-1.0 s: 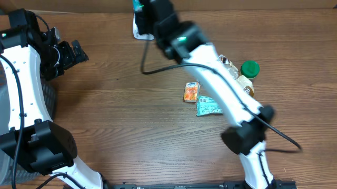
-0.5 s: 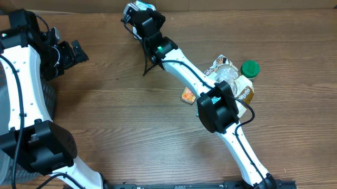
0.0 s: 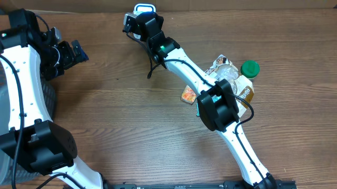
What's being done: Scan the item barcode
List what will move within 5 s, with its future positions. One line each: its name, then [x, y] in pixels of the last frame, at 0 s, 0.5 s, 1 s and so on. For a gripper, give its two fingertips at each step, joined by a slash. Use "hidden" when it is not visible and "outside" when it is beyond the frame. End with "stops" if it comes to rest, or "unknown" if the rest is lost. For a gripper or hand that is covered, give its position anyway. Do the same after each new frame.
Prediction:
small teal packet: hidden hidden [151, 23] [193, 70] [207, 87] stops
robot's right gripper: [149, 18]/[149, 18] [147, 21]/[147, 21] [171, 34]/[171, 34] [207, 85]/[207, 85] [201, 82]/[226, 82] [223, 80]/[255, 79] [245, 87]/[282, 86] [268, 54]/[306, 54] [245, 91]/[275, 87] [231, 108]/[258, 103] [231, 109]/[258, 104]

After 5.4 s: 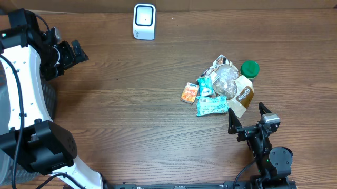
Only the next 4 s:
robot's left gripper: [65, 72]/[88, 58] [78, 67]/[101, 56] [109, 58]/[139, 58] [97, 26]/[132, 38] [87, 87]/[119, 94] [87, 107]/[116, 111] stops

